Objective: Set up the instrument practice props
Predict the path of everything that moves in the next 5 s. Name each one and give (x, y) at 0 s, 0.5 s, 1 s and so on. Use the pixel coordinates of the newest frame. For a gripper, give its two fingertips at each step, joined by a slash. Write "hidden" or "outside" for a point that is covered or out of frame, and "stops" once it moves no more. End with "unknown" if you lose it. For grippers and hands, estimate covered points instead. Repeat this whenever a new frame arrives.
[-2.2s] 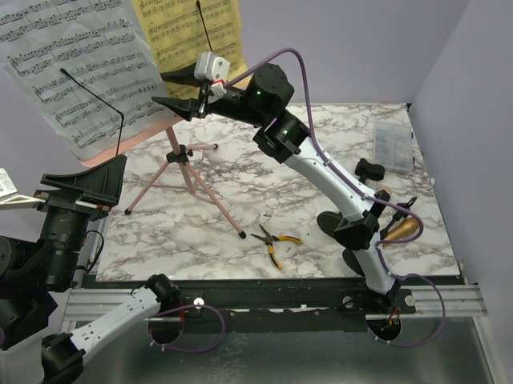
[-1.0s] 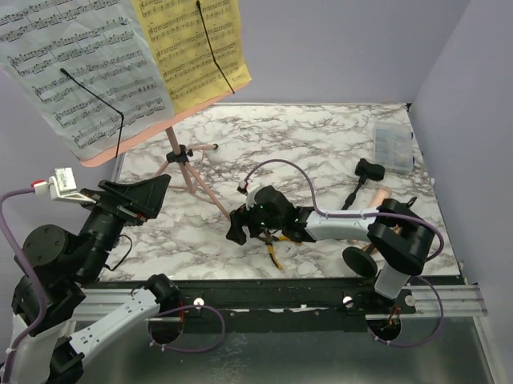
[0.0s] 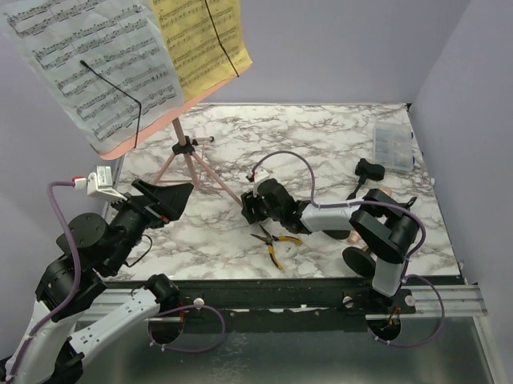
pink music stand with sheet music: (156, 104) (186, 92) (214, 86) (231, 83) (234, 84) (234, 84) (235, 84) (248, 84) (280, 80) (299, 76) (307, 76)
robot's left gripper: (171, 191)/(192, 184) (183, 196)/(204, 189) (188, 200)/(207, 192) (199, 207)/(219, 198) (213, 207)/(238, 198) (196, 177)/(223, 170) (181, 185)/(208, 179) (185, 185)/(212, 179) (195, 187)/(221, 181) (197, 187)/(223, 181) (199, 188)/(224, 182)
robot's right gripper: (244, 210)/(257, 203) (267, 179)/(282, 175) (280, 158)/(296, 155) (289, 141)/(306, 142) (293, 138)/(310, 142) (224, 180)/(243, 180) (209, 179)/(230, 179) (236, 184)/(258, 182) (274, 178)/(294, 176) (298, 173)/(319, 173) (309, 173)/(333, 174)

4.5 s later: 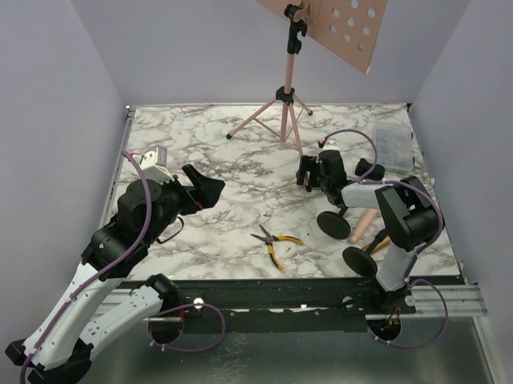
black microphone stand with ring holder: (349, 201) (349, 201) (349, 201) (349, 201) (349, 201) (332, 199) (278, 208) (253, 198) (238, 188) (226, 181) (227, 183)
robot's left gripper: (197, 188)/(223, 181) (199, 188)/(224, 182) (204, 188)/(229, 182) (204, 190)/(229, 184) (209, 192)/(233, 187) (210, 192)/(234, 188) (203, 190)/(226, 184) (174, 196)/(193, 186) (171, 201)/(191, 190) (176, 200)/(196, 188) (185, 197)/(207, 185)
robot's right gripper: (299, 173)/(321, 173) (309, 172)/(332, 173) (305, 152)/(328, 151) (330, 146)/(355, 152) (347, 178)/(363, 193) (364, 169)/(365, 170) (271, 191)/(272, 190) (220, 157)/(221, 156) (218, 169)/(227, 164) (237, 197)/(260, 177) (326, 160)/(350, 165)

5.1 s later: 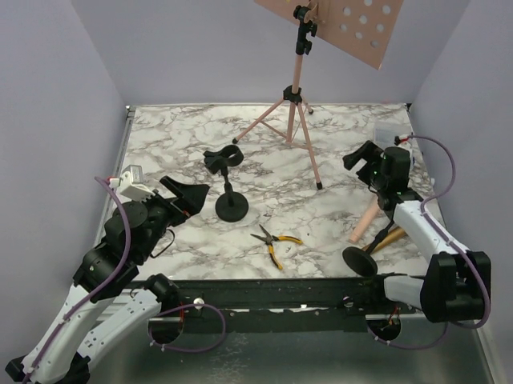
pink microphone: (370, 214) (368, 213) (359, 205) (343, 186) (300, 157) (256, 128) (224, 111) (214, 119) (205, 127) (201, 132) (201, 133)
robot's left gripper: (185, 196)/(207, 185) (187, 196)/(209, 186) (190, 196)/(213, 186) (190, 195)/(212, 185) (190, 197)/(211, 187) (189, 200)/(209, 190) (190, 204)/(210, 193) (190, 204)/(210, 194) stops
robot's right gripper: (345, 158)/(364, 172) (367, 188)/(384, 209) (371, 196)/(377, 203) (341, 173)/(346, 174) (290, 166)/(288, 152) (226, 121)/(229, 108) (211, 112)/(214, 99) (205, 126)/(208, 115) (209, 145)/(217, 115) (225, 162)/(236, 131) (223, 171)/(227, 142)

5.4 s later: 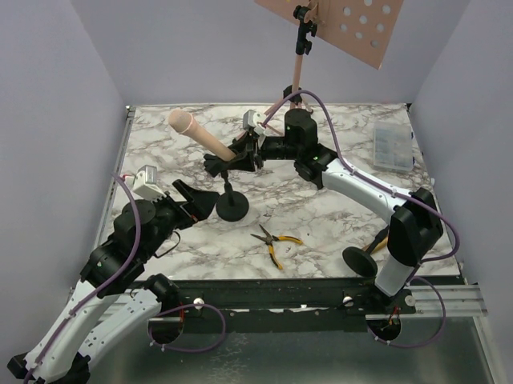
black microphone stand with ring holder: (228, 186) (238, 193) (244, 197) (244, 199) (244, 200) (245, 201) (246, 201) (246, 202) (247, 203) stops
pink microphone: (200, 134) (215, 141) (222, 145) (223, 146) (223, 148) (225, 149) (228, 147) (232, 150) (236, 156) (239, 163) (240, 167)
robot's left gripper: (196, 202)/(217, 193) (206, 184)/(233, 194) (224, 175)/(249, 192) (234, 172)/(246, 184) (234, 172)/(245, 185) (236, 175)/(246, 188) (236, 176)/(246, 189) (233, 174)/(250, 195) (241, 181)/(245, 186) (239, 181)/(246, 189) (237, 176)/(250, 192)
robot's right gripper: (224, 163)/(224, 154) (240, 170)/(238, 157) (245, 175)/(241, 163) (245, 174)/(241, 162) (245, 176)/(241, 162) (235, 166)/(235, 139) (225, 150)/(225, 144) (228, 154)/(229, 143) (229, 160)/(230, 150) (235, 169)/(236, 159) (236, 175)/(242, 148)

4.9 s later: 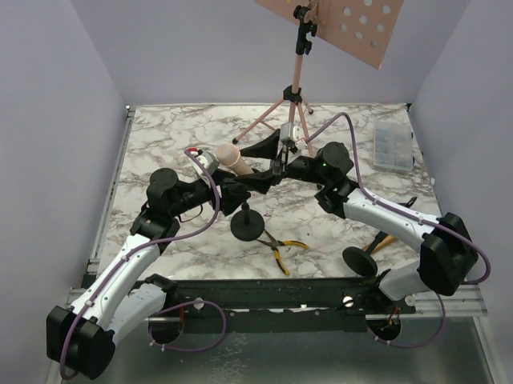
black microphone stand with ring holder: (246, 206) (246, 206) (246, 206) (246, 206) (246, 206) (246, 206) (246, 206) (246, 206) (244, 208) (241, 210) (240, 181)
pink microphone: (240, 167) (240, 166) (240, 166) (239, 165) (238, 164) (238, 164) (239, 164) (239, 165) (236, 167) (232, 169) (222, 141)
robot's left gripper: (236, 175)/(250, 193) (238, 178)/(248, 190) (239, 178)/(249, 190) (239, 178)/(249, 190) (239, 178)/(248, 189) (238, 178)/(248, 189) (238, 177)/(248, 188) (239, 178)/(248, 190) (240, 181)/(250, 193) (227, 176)/(246, 198) (189, 165)/(218, 182)
robot's right gripper: (235, 176)/(239, 151) (249, 166)/(263, 147) (254, 168)/(262, 169) (254, 168)/(262, 171) (255, 170)/(263, 174) (256, 171)/(263, 177) (256, 171)/(260, 175) (257, 173)/(261, 176) (258, 175)/(262, 179) (251, 172)/(255, 176) (246, 142)/(249, 147)

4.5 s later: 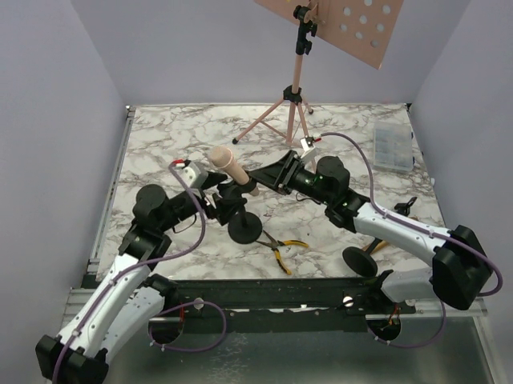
black microphone stand with ring holder: (241, 210) (240, 181) (241, 153) (256, 150) stops
pink microphone: (232, 169) (222, 141) (217, 114) (263, 105) (254, 107) (253, 112) stops
black microphone stand with spring clip: (378, 238) (378, 238) (378, 238) (378, 238) (378, 238) (378, 238) (381, 242) (385, 246) (384, 245) (382, 242) (355, 229)
gold microphone: (392, 236) (392, 236) (392, 236) (392, 236) (392, 236) (392, 236) (397, 244) (408, 265) (414, 280) stops
robot's left gripper: (228, 176)/(246, 198) (189, 165)/(218, 182) (191, 164)/(220, 179) (201, 165)/(228, 181) stops
robot's right gripper: (252, 172)/(255, 176) (246, 143)/(249, 148) (267, 116)/(267, 116) (264, 161)/(276, 159) (259, 174)/(273, 170) (300, 169)/(325, 169) (389, 188)/(401, 212) (400, 196)/(414, 221) (413, 199)/(422, 226) (401, 222)/(408, 240) (392, 218)/(392, 219)

